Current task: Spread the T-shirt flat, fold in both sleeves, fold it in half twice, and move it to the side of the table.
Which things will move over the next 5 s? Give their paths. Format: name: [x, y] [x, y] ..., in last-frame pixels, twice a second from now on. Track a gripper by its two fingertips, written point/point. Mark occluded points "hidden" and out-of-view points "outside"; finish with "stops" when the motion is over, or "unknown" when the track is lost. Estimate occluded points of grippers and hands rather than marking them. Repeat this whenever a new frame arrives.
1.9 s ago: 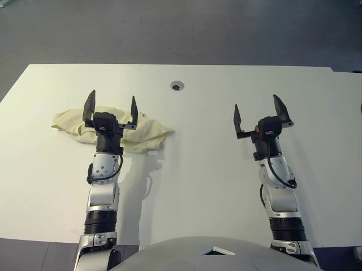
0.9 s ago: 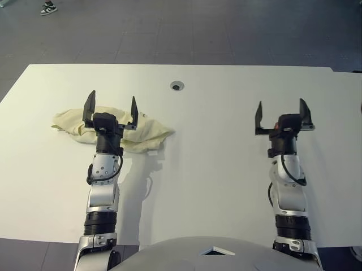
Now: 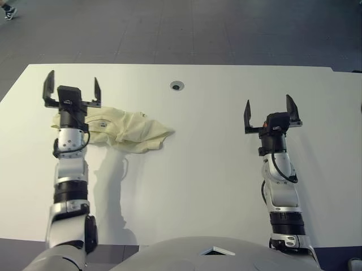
pale yellow T-shirt: [113, 129] [113, 129] [122, 129] [153, 141] [184, 161] [188, 169] [192, 177] [195, 178] [198, 174] [201, 170] [203, 168]
left gripper: [53, 70]/[96, 77] [32, 69]/[69, 95] [69, 89]/[96, 112] [104, 104]/[125, 126] [137, 117]/[156, 140] [132, 117]/[153, 141] [128, 117]/[151, 142] [135, 124]/[154, 151] [150, 134]/[162, 164] [165, 144]/[169, 178] [171, 149]/[172, 184]
right gripper: [248, 100]/[287, 94] [238, 102]/[276, 94] [233, 102]/[271, 94] [231, 102]/[267, 92] [229, 113]/[262, 99] [224, 136]/[251, 118] [219, 159]/[239, 137] [218, 171]/[235, 146] [220, 177]/[235, 148] [222, 183]/[235, 151] [222, 185]/[234, 152]

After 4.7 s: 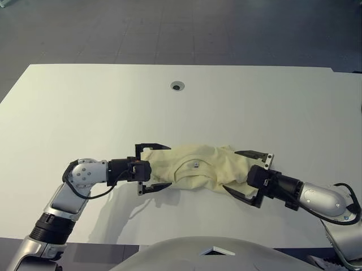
pale yellow T-shirt: [203, 168] [203, 168] [203, 168] [203, 168] [203, 168] [203, 168] [203, 168] [203, 168] [203, 168] [202, 162] [200, 128]
left gripper: [171, 148]/[172, 183] [172, 150]/[172, 184] [169, 149]/[169, 182] [167, 149]/[167, 182] [166, 147]/[167, 180] [168, 151]/[167, 177] [170, 154]/[168, 174] [172, 158]/[168, 171] [171, 162]/[167, 166] [166, 144]/[163, 149] [162, 98]/[162, 104]
right gripper: [223, 186]/[235, 152] [222, 185]/[234, 152] [224, 183]/[233, 152] [227, 185]/[232, 153] [232, 181]/[236, 147] [230, 179]/[232, 151] [227, 176]/[227, 154] [226, 174]/[224, 158] [231, 168]/[226, 161] [243, 143]/[239, 136] [255, 102]/[251, 93]

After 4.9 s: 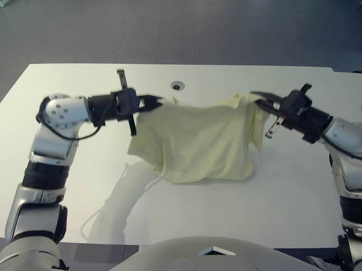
pale yellow T-shirt: [200, 138] [200, 87] [201, 42] [203, 36] [203, 80] [203, 125] [202, 159] [202, 172] stops
left gripper: [162, 98]/[162, 104] outside outside outside [152, 58]/[149, 65] [158, 131]/[154, 136] [162, 196]/[157, 201] [161, 216]/[156, 224] [160, 203]/[154, 221] [157, 179]/[153, 202] [153, 154]/[151, 183]
right gripper: [255, 102]/[251, 93] outside outside outside [256, 83]/[255, 75] [249, 146]/[244, 140] [246, 203]/[238, 197] [251, 222]/[243, 212] [255, 218]/[247, 196] [257, 201]/[252, 175] [259, 184]/[256, 154]

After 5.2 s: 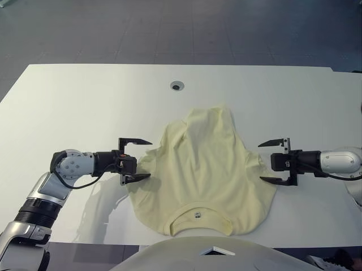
pale yellow T-shirt: [202, 175] [206, 177] [206, 181] [206, 181] [206, 181] [206, 181] [206, 180] [205, 180] [205, 177] [203, 180] [204, 190]
left gripper: [152, 144]/[150, 175] [140, 148]/[140, 180] [145, 144]/[146, 178] [146, 108]/[158, 139] [157, 118]/[168, 139] [164, 124]/[173, 137] [167, 125]/[173, 134] [169, 127]/[172, 131] [170, 130]/[170, 132] [162, 154]/[162, 156] [154, 181]/[152, 190]
right gripper: [260, 177]/[258, 146] [275, 184]/[270, 153] [266, 177]/[266, 145] [249, 143]/[263, 115] [234, 132]/[251, 113] [226, 124]/[241, 113] [226, 121]/[237, 113] [226, 118]/[233, 113] [224, 117]/[229, 114] [230, 146]/[234, 142] [243, 188]/[243, 180]

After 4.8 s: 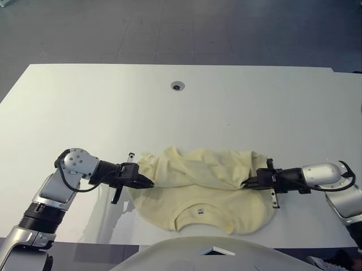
left gripper: [154, 183]/[153, 186] [153, 177]/[150, 195] [160, 143]/[163, 166] [168, 125]/[173, 148] [174, 135]/[177, 149] [175, 147]/[176, 152] [174, 144]/[176, 153] [177, 134]/[181, 154] [180, 137]/[183, 155] [180, 141]/[182, 151] [181, 141]/[182, 145]
right gripper: [242, 187]/[242, 182] [244, 189]/[244, 176] [243, 179]/[248, 166] [242, 172]/[249, 163] [243, 172]/[247, 168] [244, 172]/[246, 169] [243, 173]/[245, 171] [244, 175]/[246, 173] stops

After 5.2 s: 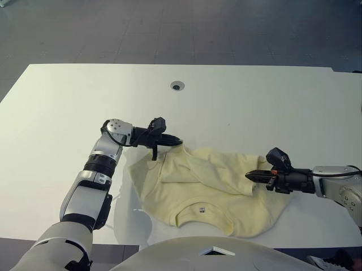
pale yellow T-shirt: [208, 188] [208, 179] [207, 164] [205, 159] stops
left gripper: [182, 141]/[183, 143] [167, 118]/[169, 120] [161, 88]/[162, 91] [168, 88]/[169, 92] [152, 70]/[162, 84] [144, 69]/[161, 93] [114, 121]/[140, 137] [115, 158]/[134, 167] [121, 168]/[130, 173] [126, 170]/[130, 172] [129, 172]/[131, 174]
right gripper: [245, 176]/[247, 173] [252, 136]/[255, 133] [247, 94]/[251, 91] [243, 91]/[246, 89] [250, 80]/[266, 70] [247, 83]/[271, 70] [245, 119]/[272, 108] [246, 139]/[275, 131] [247, 147]/[275, 140] [255, 160]/[284, 157] [267, 169]/[290, 170]

